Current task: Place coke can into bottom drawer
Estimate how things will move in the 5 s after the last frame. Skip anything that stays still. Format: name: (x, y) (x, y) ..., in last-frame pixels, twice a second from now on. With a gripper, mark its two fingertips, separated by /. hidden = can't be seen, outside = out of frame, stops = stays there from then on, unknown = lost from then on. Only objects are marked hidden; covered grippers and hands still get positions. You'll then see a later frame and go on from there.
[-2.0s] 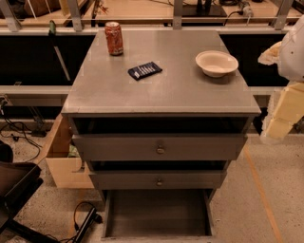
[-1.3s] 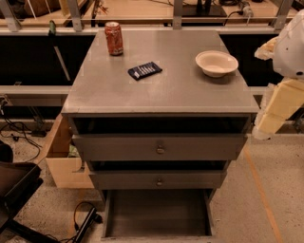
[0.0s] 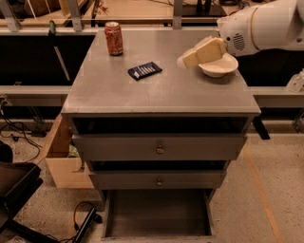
gripper with yellow fingers: (181, 65)/(182, 59) (180, 58)/(181, 54) (169, 48)/(170, 43) (153, 35)/(154, 30) (141, 28)/(142, 24) (129, 27)/(131, 23) (117, 26)/(119, 22) (107, 29)/(110, 24) (104, 33)/(107, 26) (100, 36)/(104, 29) (100, 35)/(104, 29)

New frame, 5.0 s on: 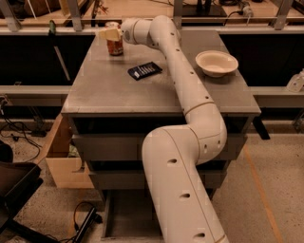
red coke can: (114, 38) (113, 39) (111, 40) (109, 39) (102, 35) (107, 19) (113, 4) (117, 3) (130, 0) hidden (167, 3)
gripper with yellow fingers: (100, 35)/(104, 29) (100, 33)/(104, 27) (99, 33)/(103, 26) (97, 32)/(101, 25) (91, 28)/(95, 22) outside outside outside outside outside outside

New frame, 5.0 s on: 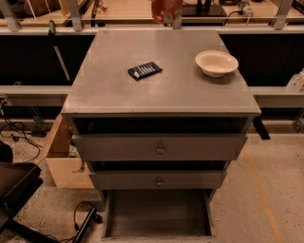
red coke can: (167, 3) (176, 52) (176, 79) (168, 103) (156, 139) (145, 167) (140, 181) (139, 183) (137, 186) (140, 198) (141, 204)
gripper with yellow fingers: outside (158, 34)/(172, 19) (162, 64)/(175, 48) (155, 86)/(166, 72) (145, 121)/(155, 108) (136, 149)/(146, 139) (131, 164)/(139, 156) (131, 167)/(139, 159) (129, 169)/(137, 162) (131, 184)/(139, 176) (133, 192)/(141, 183)

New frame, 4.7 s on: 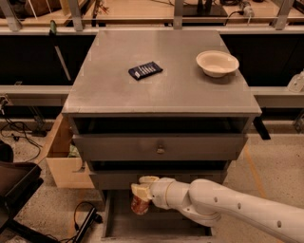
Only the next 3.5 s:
red coke can: (141, 202) (141, 206) (140, 209) (138, 213) (137, 219) (133, 217) (133, 209) (139, 201)
gripper with yellow fingers: (133, 188)/(141, 180) (134, 193)/(141, 184) (133, 198)/(141, 189) (132, 202)/(139, 194) (131, 210)/(138, 202) (131, 213)/(135, 208) stops

